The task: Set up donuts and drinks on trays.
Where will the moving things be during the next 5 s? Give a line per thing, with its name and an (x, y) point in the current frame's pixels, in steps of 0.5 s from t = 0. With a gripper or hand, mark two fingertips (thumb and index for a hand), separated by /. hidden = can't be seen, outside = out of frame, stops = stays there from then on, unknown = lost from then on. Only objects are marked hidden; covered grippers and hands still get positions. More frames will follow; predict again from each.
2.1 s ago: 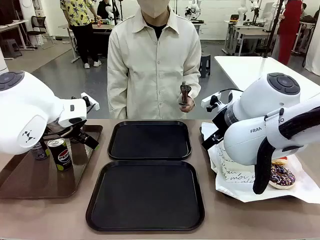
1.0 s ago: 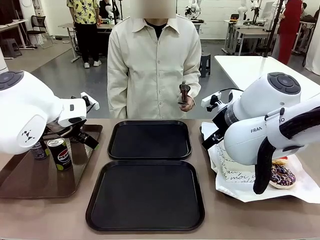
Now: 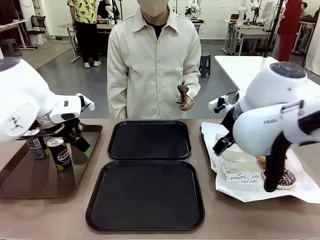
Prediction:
metal tongs: (182, 95) (183, 96) (183, 96) (183, 97) (184, 97) (179, 97) (183, 97) (228, 99) (269, 109) (280, 113) (264, 107)
chocolate-glazed donut: hidden hidden (258, 139) (258, 139) (258, 139) (258, 139) (258, 139) (258, 139) (258, 139) (259, 135) (254, 117)
hand on the left: outside outside outside outside outside outside outside outside outside (150, 104)/(149, 110) (185, 120)/(182, 125)
hand on the right: (185, 99)/(179, 107) (185, 99)/(179, 108) (185, 100)/(179, 108) (186, 101)/(180, 109) (186, 100)/(181, 109) (182, 100)/(176, 109) (186, 98)/(183, 109) (231, 95)/(233, 105) (269, 102)/(275, 113) (279, 106)/(285, 117) (263, 101)/(267, 112)
robot's left gripper: (89, 152)/(72, 141) (62, 161)/(48, 146) (59, 154)/(45, 138) (57, 133)/(42, 131) (19, 89)/(20, 112) outside outside stops
robot's right gripper: (232, 142)/(215, 153) (279, 153)/(260, 171) (284, 154)/(265, 173) (286, 157)/(271, 162) outside outside outside stops

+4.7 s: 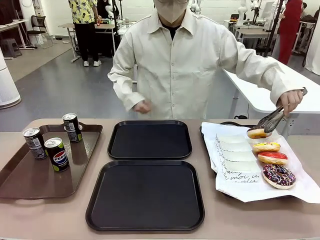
metal tongs: (280, 112) (253, 104) (236, 97) (197, 97) (178, 96) (185, 94) (193, 93) (184, 92) (180, 92) (182, 93) (185, 93)
chocolate-glazed donut: (259, 132) (250, 107) (232, 94) (182, 98) (157, 108) (164, 126) (173, 141) (174, 143) stops
white paper box with lettering: (232, 142) (232, 142) (199, 127) (164, 120) (154, 121) (163, 133) (171, 145) stops
hand on the left: (150, 104)/(149, 110) (209, 131)/(204, 135) (188, 120)/(186, 130) (154, 110)/(154, 119) (143, 110)/(144, 117) (152, 124)/(153, 130) (150, 119)/(150, 126) outside outside outside outside
hand on the right: (280, 104)/(286, 116) (252, 100)/(254, 109) (239, 97)/(236, 105) (203, 94)/(202, 101) (185, 94)/(186, 100) (189, 96)/(188, 103) (195, 97)/(192, 106) (187, 97)/(184, 106) (183, 97)/(179, 106) (185, 98)/(181, 106) (186, 98)/(182, 106)
robot's left gripper: outside outside outside (7, 106)/outside (58, 120)/(31, 121) (62, 124)/(36, 123) (63, 135)/(37, 134) (65, 142)/(41, 140) (66, 148)/(41, 146) (58, 150)/(54, 150) (60, 148)/(54, 148)

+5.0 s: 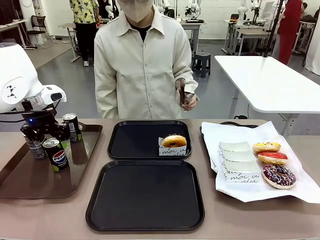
black Pepsi can: (57, 155) (63, 147) (69, 138) (74, 130) (120, 130) (129, 130) (103, 134) (74, 136) (77, 137) stops
metal tongs: (185, 93) (218, 103) (251, 113) (285, 122) (259, 113) (243, 103) (226, 86) (178, 88) (170, 91) (179, 88) (189, 84)
yellow-glazed donut: (266, 148) (266, 147) (265, 146) (264, 145) (252, 121) (241, 101) (217, 80) (154, 86) (145, 97) (154, 132) (163, 166)
white paper box with lettering: (235, 151) (235, 151) (235, 151) (235, 151) (235, 151) (232, 141) (186, 106) (145, 106) (144, 108) (154, 141) (164, 173)
hand on the left: outside outside outside (150, 104)/(148, 109) (204, 125)/(197, 128) (222, 131)/(216, 137) (175, 98)/(177, 109) (134, 97)/(135, 105) (133, 98)/(134, 105) (141, 126)/(139, 137) (150, 154)/(145, 169)
hand on the right: (186, 98)/(182, 106) (219, 104)/(218, 113) (251, 110)/(255, 119) (283, 116)/(291, 125) (261, 106)/(266, 114) (244, 102)/(244, 109) (226, 90)/(226, 97) (185, 84)/(182, 91) (173, 86)/(173, 93) (181, 87)/(179, 93) (190, 87)/(186, 93)
robot's left gripper: (60, 148)/(54, 148) (49, 126)/(31, 126) (44, 122)/(26, 122) (81, 123)/(64, 121) (130, 124)/(117, 123) (141, 125)/(128, 124) (116, 127)/(103, 124) (83, 129)/(70, 125) (87, 131)/(73, 127) stops

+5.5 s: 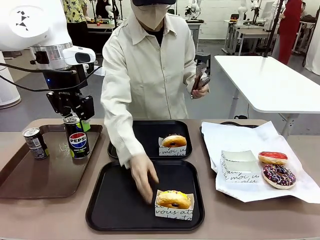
black Pepsi can: (77, 137) (81, 135) (100, 124) (122, 119) (132, 128) (134, 133) stops
metal tongs: (199, 81) (187, 81) (178, 82) (177, 83) (192, 92) (240, 111) (280, 131) (280, 138) (262, 126) (239, 115) (226, 109)
red-glazed donut: (273, 158) (273, 158) (273, 158) (273, 158) (273, 158) (273, 158) (273, 158) (271, 157) (258, 138) (240, 118) (230, 109)
hand on the left: (158, 182)/(150, 201) (136, 118)/(134, 125) outside outside outside outside outside outside outside (175, 104)/(174, 109) (207, 131)/(201, 133)
hand on the right: (198, 88)/(193, 94) (188, 89)/(182, 94) (181, 89)/(173, 94) (181, 90)/(173, 96) (196, 95)/(192, 103) (239, 108)/(247, 115) (274, 124)/(290, 129) (275, 132)/(289, 136) (258, 122)/(270, 125) (233, 114)/(243, 117) (220, 109)/(227, 113)
robot's left gripper: (87, 130)/(74, 127) (87, 130)/(73, 127) (108, 120)/(96, 116) (130, 112)/(118, 109) (141, 124)/(130, 121) (143, 129)/(129, 125) (143, 127)/(123, 123) (128, 135)/(106, 128) (121, 141)/(99, 135) (122, 139)/(101, 133) (72, 133)/(48, 129)

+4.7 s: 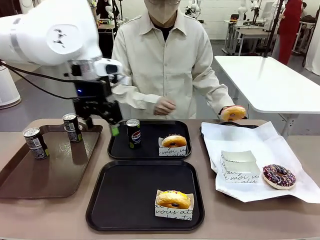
black Pepsi can: (36, 143) (36, 143) (36, 143) (35, 144) (35, 144) (34, 144) (34, 144) (34, 144) (31, 142) (24, 136) (10, 132)
metal tongs: (230, 112) (223, 107) (221, 100) (205, 97) (190, 95) (179, 93) (186, 89) (194, 86) (191, 85) (188, 85) (220, 106)
red-glazed donut: (233, 113) (229, 106) (226, 95) (200, 99) (174, 103) (154, 108) (161, 115) (168, 123) (170, 126) stops
white paper box with lettering: (238, 161) (238, 161) (224, 127) (199, 121) (173, 116) (154, 113) (161, 120) (168, 127) (170, 130) stops
hand on the left: (175, 104)/(174, 109) (228, 149)/(218, 149) (211, 122)/(210, 133) (186, 115)/(186, 124) (162, 109)/(163, 116) (141, 104)/(143, 109) (140, 106)/(140, 111) (139, 107)/(137, 112) outside outside outside
hand on the right: (223, 112)/(232, 116) (218, 107)/(223, 112) (217, 101)/(218, 107) (205, 98)/(206, 105) (193, 95)/(193, 102) (184, 92)/(184, 100) (189, 92)/(187, 99) (194, 92)/(189, 99) (191, 93)/(185, 99) (189, 93)/(183, 99) (213, 102)/(217, 111)
robot's left gripper: (117, 136)/(95, 131) (37, 138)/(11, 133) (18, 136)/outside (22, 132)/outside (38, 127)/(12, 128) (41, 122)/(15, 125) (43, 126)/(18, 128) (41, 135)/(23, 137) (38, 137)/(28, 138) (33, 131)/(20, 131) (16, 122)/outside

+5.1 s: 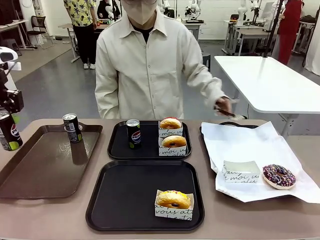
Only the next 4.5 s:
black Pepsi can: (7, 131) (15, 129) (90, 122) (128, 138) (134, 156) (130, 163) (127, 166) stops
metal tongs: (229, 112) (265, 145) (269, 151) (254, 132) (233, 107) (225, 99) (224, 95) (206, 85) (181, 86) (194, 80)
chocolate donut with colorful sprinkles: (279, 176) (279, 176) (278, 175) (262, 144) (240, 110) (232, 100) (231, 93) (204, 81) (157, 87) (162, 91)
white paper box with lettering: (241, 172) (241, 172) (241, 172) (241, 172) (241, 172) (240, 170) (225, 155) (174, 105) (157, 100) (164, 98)
hand on the left: outside outside outside outside (191, 108)/(188, 115) (230, 148)/(224, 153) (220, 149)/(215, 152) (164, 97)/(166, 106) (144, 91)/(148, 98) (151, 92)/(155, 98)
hand on the right: (218, 104)/(226, 113) (251, 134)/(263, 136) (254, 141)/(266, 144) (241, 127)/(251, 129) (222, 107)/(230, 110) (215, 100)/(220, 106) (215, 97)/(219, 103) (206, 89)/(203, 96) (191, 84)/(190, 92) (199, 83)/(196, 91)
robot's left gripper: (16, 122)/outside (25, 121)/(7, 121) (102, 107)/(90, 105) (146, 134)/(136, 129) (142, 153)/(134, 146) (138, 159)/(131, 150) (136, 166)/(131, 156) (135, 166)/(130, 156) (135, 168)/(130, 156) (135, 166)/(129, 152)

